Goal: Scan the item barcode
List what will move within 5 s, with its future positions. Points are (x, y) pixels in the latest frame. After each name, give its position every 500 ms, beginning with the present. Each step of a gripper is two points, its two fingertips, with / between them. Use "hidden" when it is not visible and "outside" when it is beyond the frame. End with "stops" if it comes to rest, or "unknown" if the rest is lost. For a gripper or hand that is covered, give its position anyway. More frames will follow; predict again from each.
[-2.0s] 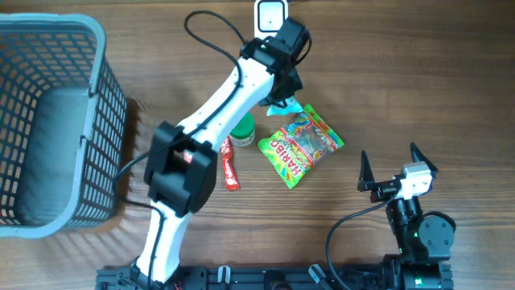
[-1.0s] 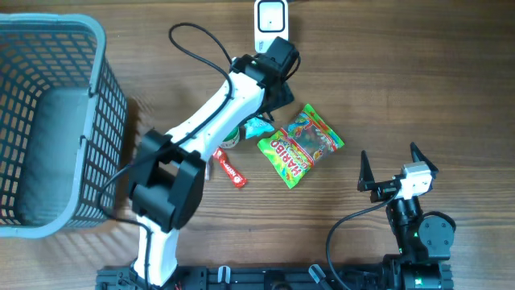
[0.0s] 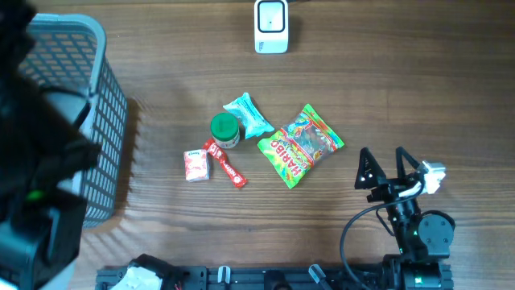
robot's left gripper: outside outside outside outside/(3, 263) outside (89, 146)/(138, 147) (126, 142)/(168, 147) (124, 159)/(167, 152) (134, 150)/(180, 152) (140, 153)/(184, 158) (140, 152)/(184, 157)
robot's right gripper: (364, 149)/(397, 148) (365, 148)/(394, 149) (365, 148)/(394, 149) (365, 148)/(394, 149) (365, 148)/(394, 149) (365, 148)/(394, 149) (365, 148)/(394, 149) (365, 148)/(394, 149) (365, 148)/(394, 149) (350, 156)/(376, 151) (339, 112)/(375, 120)

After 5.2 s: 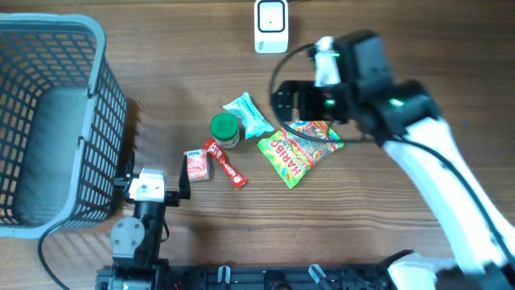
small jar with green lid: (225, 130) (225, 130) (225, 130) (234, 140) (259, 139) (288, 134) hidden hidden hidden hidden (513, 121)
robot's right gripper: (272, 99)/(310, 98) (202, 119)/(241, 125) (207, 125)/(242, 133) (217, 136)/(240, 141) (278, 128)/(302, 138) (271, 127)/(294, 136) (271, 7)/(296, 10) outside outside (449, 20)/(477, 31) (511, 117)/outside

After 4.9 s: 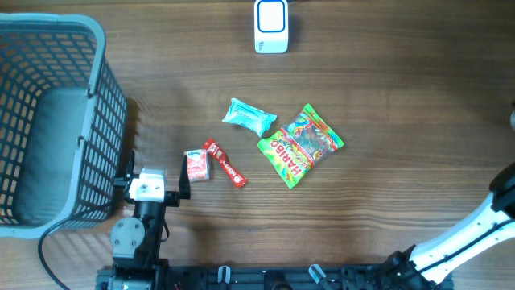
green Haribo bag: (301, 146) (301, 146) (296, 133) (289, 112) (281, 91) (236, 70) (192, 91) (208, 91) (253, 50) (230, 10) (240, 11)
robot's right gripper: outside outside (314, 91)/(344, 114) (297, 144)/(307, 152) (300, 112)/(303, 112) (216, 63)/(215, 59) (178, 97)/(176, 94) (205, 97)/(204, 93) (260, 60)/(262, 60) (248, 4)/(249, 6) (253, 2)/(253, 5)

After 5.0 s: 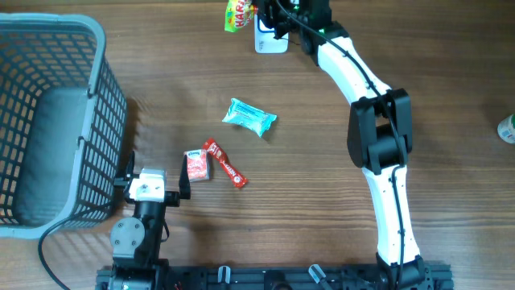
teal packet: (249, 118) (249, 118) (249, 118) (249, 118) (248, 119) (246, 122) (254, 122) (259, 119) (264, 84) (270, 34) hidden
green Haribo bag: (240, 11) (279, 11) (475, 85) (479, 98) stops
robot's right gripper: (253, 2)/(253, 5) outside/(293, 1) (476, 85)/(478, 88) (411, 12)/(446, 34) (248, 125)/(273, 97) (250, 127)/(261, 109) (244, 131)/(248, 128) (262, 100)/(266, 105) (259, 126)/(262, 131) (263, 5)/(268, 5) (265, 4)/(270, 4)

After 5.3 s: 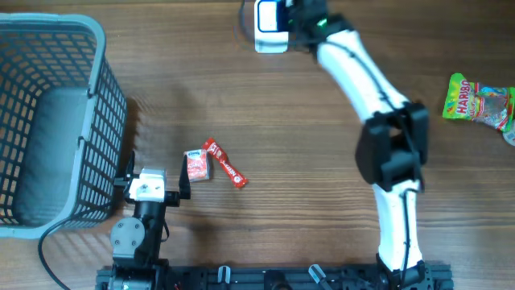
teal packet: hidden hidden (482, 119) (482, 130) stops
red stick sachet: (224, 163) (224, 163) (224, 163) (224, 163) (224, 163) (230, 156) (276, 115) (253, 94) (218, 88) (201, 84) (219, 73)
robot's right gripper: (288, 6)/(294, 6) outside (495, 112)/(499, 117) (489, 71)/outside (224, 147)/(250, 127) (222, 163)/(236, 148) (278, 109)/(278, 109) (249, 96)/(249, 96) (207, 84)/(207, 83) (195, 77)/(195, 77) (220, 58)/(220, 58)

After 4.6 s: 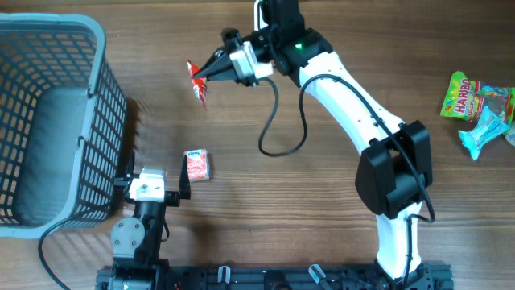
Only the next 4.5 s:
red stick sachet: (198, 84) (227, 65) (268, 26) (373, 47) (432, 101) stops
small red and white pack: (196, 165) (196, 165) (196, 165) (196, 165) (196, 165) (196, 166) (196, 166) (210, 156) (241, 132) (260, 117)
robot's right gripper: (195, 81)/(194, 81) (228, 35)/(228, 35) (269, 26)/(269, 26) (380, 48)/(380, 49) (435, 69)/(468, 89) (236, 117)/(266, 113) (189, 156)/(210, 146) (199, 166)/(200, 166) (266, 128)/(266, 128) (266, 114)/(265, 113)

